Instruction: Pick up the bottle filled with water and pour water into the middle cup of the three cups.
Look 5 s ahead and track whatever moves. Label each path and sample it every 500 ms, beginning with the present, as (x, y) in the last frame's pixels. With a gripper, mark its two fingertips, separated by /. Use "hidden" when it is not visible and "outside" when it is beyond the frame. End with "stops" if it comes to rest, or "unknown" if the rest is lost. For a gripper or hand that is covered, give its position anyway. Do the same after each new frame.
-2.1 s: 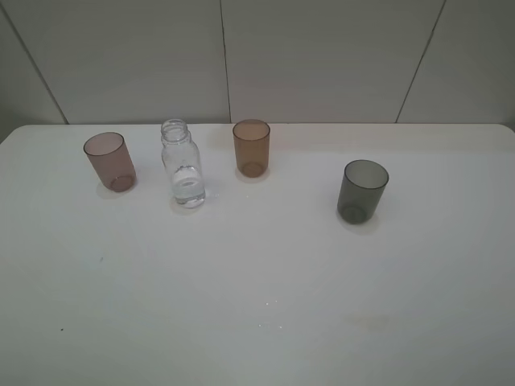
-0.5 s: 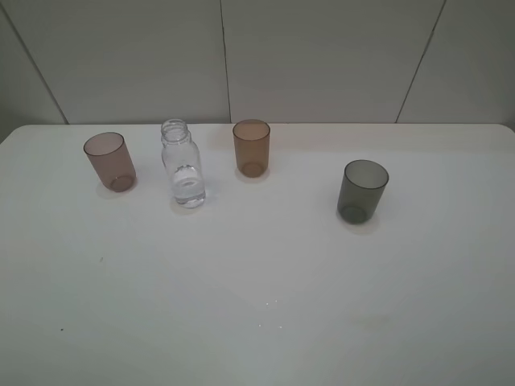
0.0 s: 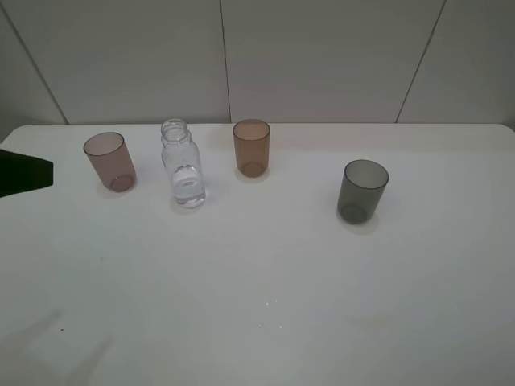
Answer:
clear plastic bottle: (183, 165) (183, 165) (183, 165) (183, 165) (183, 165) (183, 165) (183, 165) (182, 165) (180, 163) (181, 154) (189, 113)
black robot gripper: (4, 154)/(53, 173) (98, 140)/(137, 160) (122, 150)/(161, 165) (145, 160)/(185, 170) (154, 171)/(195, 183) (164, 165)/(206, 173) (167, 160)/(209, 168) (170, 155)/(210, 161) (173, 155)/(205, 160) (175, 147)/(207, 153) (183, 105)/(213, 117)

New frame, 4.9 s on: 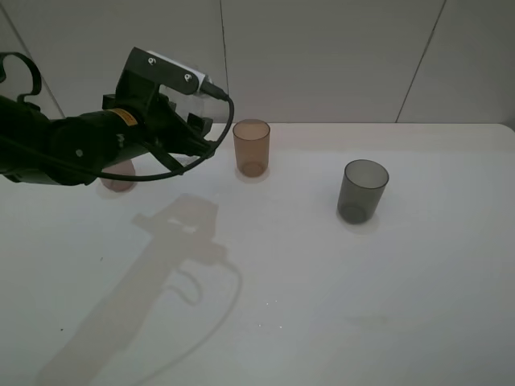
clear plastic bottle: (187, 117) (198, 91) (187, 105) (189, 118) (196, 119) (198, 115) (201, 111) (204, 106) stops
black robot gripper: (181, 110)/(212, 121) (191, 78)/(218, 95) (184, 86)/(205, 109) (193, 96)/(208, 122) (200, 98)/(212, 125) (205, 95)/(211, 123) (209, 92)/(210, 120) (214, 89)/(209, 118) stops

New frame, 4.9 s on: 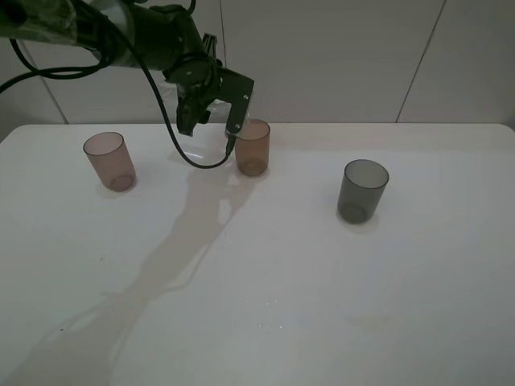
clear plastic bottle: (204, 103) (204, 99) (206, 97) (207, 94) (207, 91) (210, 90) (212, 88) (214, 87) stops
black robot gripper: (214, 88)/(206, 117) (214, 87)/(203, 115) (217, 86)/(204, 114) (218, 83)/(203, 110) (219, 82)/(202, 108) (222, 81)/(203, 105) (225, 80)/(204, 103) (227, 79)/(206, 101) (227, 82)/(204, 102) (226, 84)/(203, 105) (222, 78)/(220, 99)

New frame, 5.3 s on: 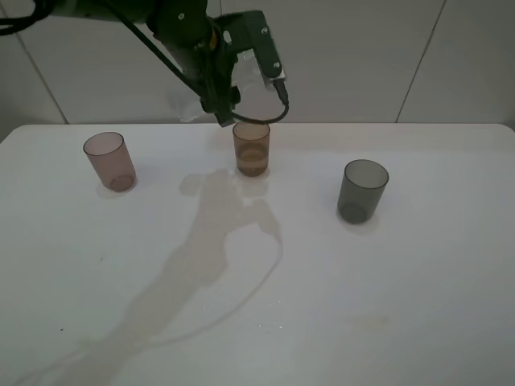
clear plastic bottle: (219, 88) (210, 131) (202, 155) (208, 185) (207, 186) (207, 191) stops
black robot gripper: (217, 72)/(238, 94) (202, 123)/(231, 141) (196, 150)/(231, 162) (201, 178)/(236, 189) (198, 173)/(237, 185) (185, 141)/(235, 157) (140, 80)/(197, 98) outside outside outside outside

